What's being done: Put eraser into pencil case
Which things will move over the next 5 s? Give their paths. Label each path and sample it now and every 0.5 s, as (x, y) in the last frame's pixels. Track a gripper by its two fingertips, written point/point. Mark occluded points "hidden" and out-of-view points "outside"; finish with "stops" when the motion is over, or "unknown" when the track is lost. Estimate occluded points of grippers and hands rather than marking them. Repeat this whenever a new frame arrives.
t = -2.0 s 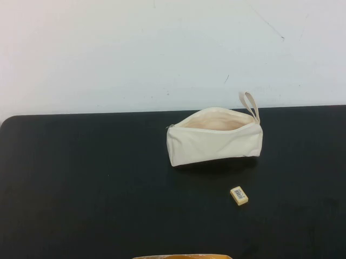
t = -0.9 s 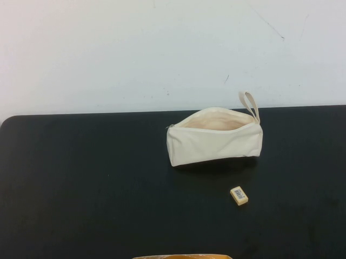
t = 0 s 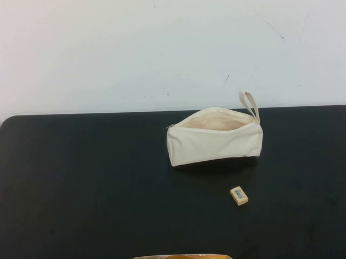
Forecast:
small yellow eraser: (239, 196) (239, 196) (239, 196) (239, 196) (239, 196) (239, 196) (239, 196) (239, 196) (240, 197) (223, 133) (213, 114)
black robot gripper: outside outside outside outside (269, 197)/(285, 197) (228, 198)/(246, 198) (222, 200)/(243, 197) (221, 200)/(241, 200) (222, 200)/(242, 198) (208, 137)/(228, 133) (198, 115)/(218, 111)

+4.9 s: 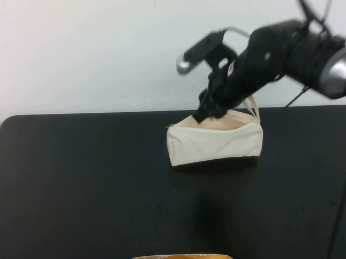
black robot gripper: (197, 119)/(217, 115) (202, 92)/(224, 87) outside outside (265, 23)/(298, 11) outside outside outside outside outside outside

